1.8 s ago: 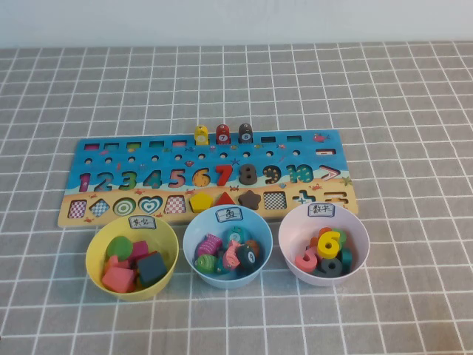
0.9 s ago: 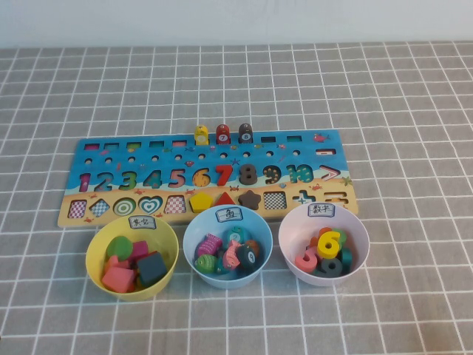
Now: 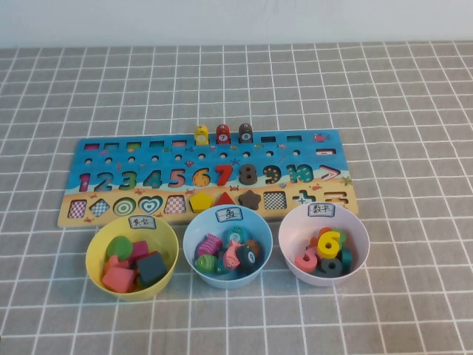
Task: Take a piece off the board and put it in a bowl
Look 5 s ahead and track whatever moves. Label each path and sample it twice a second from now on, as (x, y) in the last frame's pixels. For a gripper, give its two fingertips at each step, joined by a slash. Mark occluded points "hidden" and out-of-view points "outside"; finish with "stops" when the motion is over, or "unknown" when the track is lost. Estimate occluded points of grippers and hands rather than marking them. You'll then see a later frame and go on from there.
robot's right gripper: outside outside (373, 213)/(373, 213) (292, 188)/(292, 188) (258, 182)/(269, 180) (243, 192)/(270, 188) (247, 201)/(269, 193) (255, 199)/(264, 180) (263, 201)/(261, 180) (262, 205)/(257, 184) (257, 211)/(252, 188)

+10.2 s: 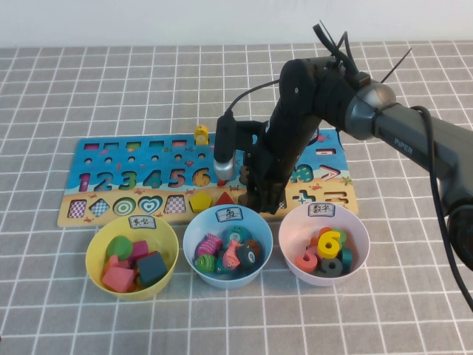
dark brown star piece: (250, 200) (250, 200) (253, 194) (255, 162) (234, 179) (172, 223) (147, 243) (149, 253) hidden hidden hidden
robot's right gripper: (253, 209)/(254, 192) (253, 208)/(254, 193) (257, 201)/(258, 186) (264, 169)/(271, 154) (237, 169)/(251, 155) (175, 229)/(192, 214) (140, 250)/(159, 238) (139, 260)/(159, 251) (133, 264)/(153, 254) (127, 265)/(157, 251) (122, 257)/(150, 242)

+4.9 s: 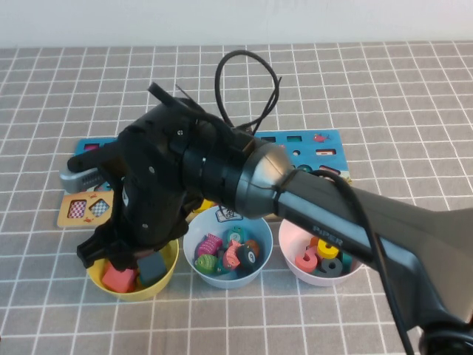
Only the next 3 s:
robot's right gripper: (122, 263)/(152, 247) (174, 251)/(179, 247) (316, 306)/(316, 306) (364, 334)/(364, 334) (382, 287)/(382, 287) outside outside

